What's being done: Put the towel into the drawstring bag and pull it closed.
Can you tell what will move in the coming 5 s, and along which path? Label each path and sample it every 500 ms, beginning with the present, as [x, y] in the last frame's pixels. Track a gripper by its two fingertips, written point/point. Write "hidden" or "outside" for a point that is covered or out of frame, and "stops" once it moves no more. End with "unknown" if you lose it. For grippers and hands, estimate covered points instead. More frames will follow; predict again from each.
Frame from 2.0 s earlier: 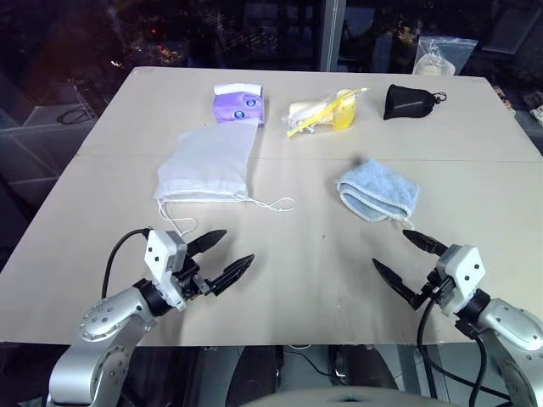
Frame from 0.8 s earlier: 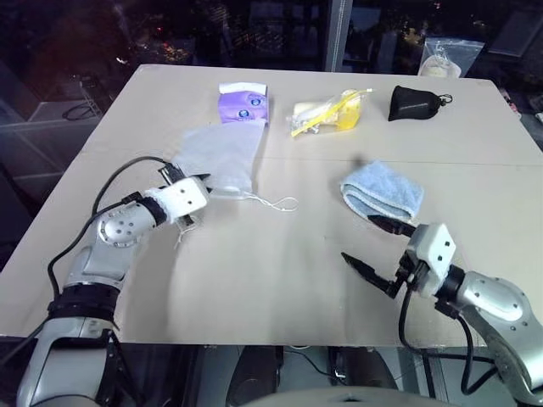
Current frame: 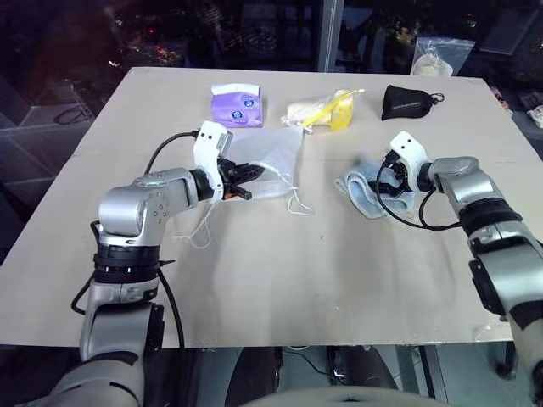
white drawstring bag: [260, 163] [272, 167] [307, 164] [340, 156] [342, 172] [343, 169] [328, 165] [314, 161] [292, 140] [276, 137] [277, 142]
light blue towel: [376, 190] [343, 215] [298, 220] [302, 219] [298, 231] [294, 232] [303, 222] [309, 213] [304, 204] [299, 206] [297, 203]
left gripper: [264, 168]/[263, 171] [280, 172]/[279, 176] [303, 180]/[302, 184] [298, 182]/[298, 185] [300, 161]/[300, 163] [304, 149]/[304, 152] [304, 155]/[303, 158] [305, 162]/[305, 165] [308, 191]/[307, 194] [300, 195]/[299, 198] [289, 193]/[288, 196]
right gripper: [368, 183]/[384, 170] [341, 204]/[355, 194] [298, 206]/[309, 196] [301, 204]/[314, 197] [296, 220]/[312, 210] [293, 220]/[310, 209] [302, 210]/[316, 201] [306, 200]/[318, 192] [310, 194]/[318, 188] [297, 197]/[308, 186] [299, 220]/[319, 208]

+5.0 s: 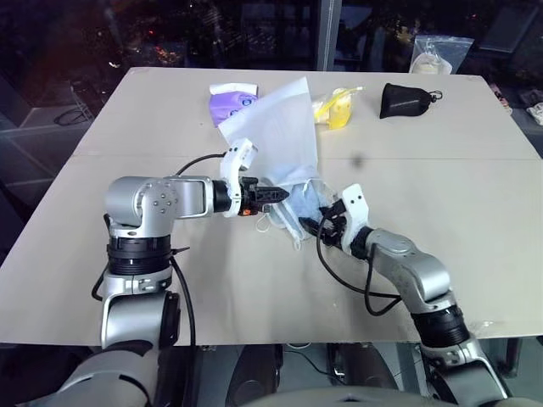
white drawstring bag: [277, 142] [263, 142] [232, 222] [232, 238] [222, 234] [243, 195] [268, 164] [272, 148] [245, 138] [243, 153] [249, 171]
light blue towel: [297, 203] [279, 198] [273, 220] [263, 240] [240, 239] [259, 211] [279, 192] [284, 183] [276, 170] [269, 176] [261, 183]
left gripper: [289, 193]/[288, 196] [278, 194]/[277, 197] [300, 223]/[300, 226] [302, 217]/[301, 220] [289, 213]/[288, 215] [288, 199]/[287, 202] [281, 181]/[280, 183] [287, 181]/[285, 184] [298, 197]/[296, 199] [303, 209]/[301, 212] [304, 220]/[303, 223]
right gripper: [299, 220]/[319, 208] [288, 203]/[301, 199] [288, 203]/[294, 199] [279, 240]/[283, 233] [253, 235]/[255, 228] [274, 216]/[282, 206] [295, 202]/[308, 188] [290, 195]/[303, 183] [290, 184]/[296, 179] [279, 192]/[282, 187] [266, 195]/[270, 190]

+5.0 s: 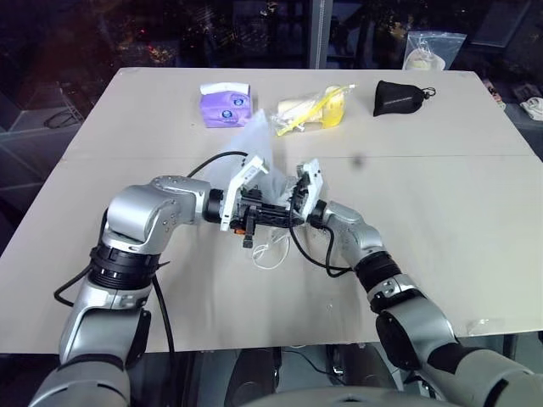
white drawstring bag: [249, 171] [254, 162] [262, 154] [269, 146] [269, 152] [266, 157] [266, 157] [265, 159] [275, 159] [282, 92] [330, 64]
light blue towel: [261, 183] [264, 174] [267, 164] [271, 154] [271, 161] [269, 165] [268, 166] [267, 165] [278, 165] [287, 112] [326, 76]
left gripper: [304, 220]/[303, 223] [297, 194]/[296, 196] [286, 163]/[285, 165] [276, 133]/[275, 135] [274, 147]/[273, 149] [269, 158]/[268, 160] [257, 169]/[260, 177] [237, 183]/[245, 200] [276, 214]/[282, 216] [146, 47]/[149, 50] [109, 53]/[114, 58]
right gripper: [266, 195]/[270, 190] [284, 192]/[294, 181] [304, 190]/[322, 172] [324, 187]/[351, 164] [306, 179]/[325, 162] [291, 170]/[301, 159] [313, 164]/[318, 159] [349, 164]/[354, 159] [351, 162]/[356, 159] [420, 25]/[425, 20] outside

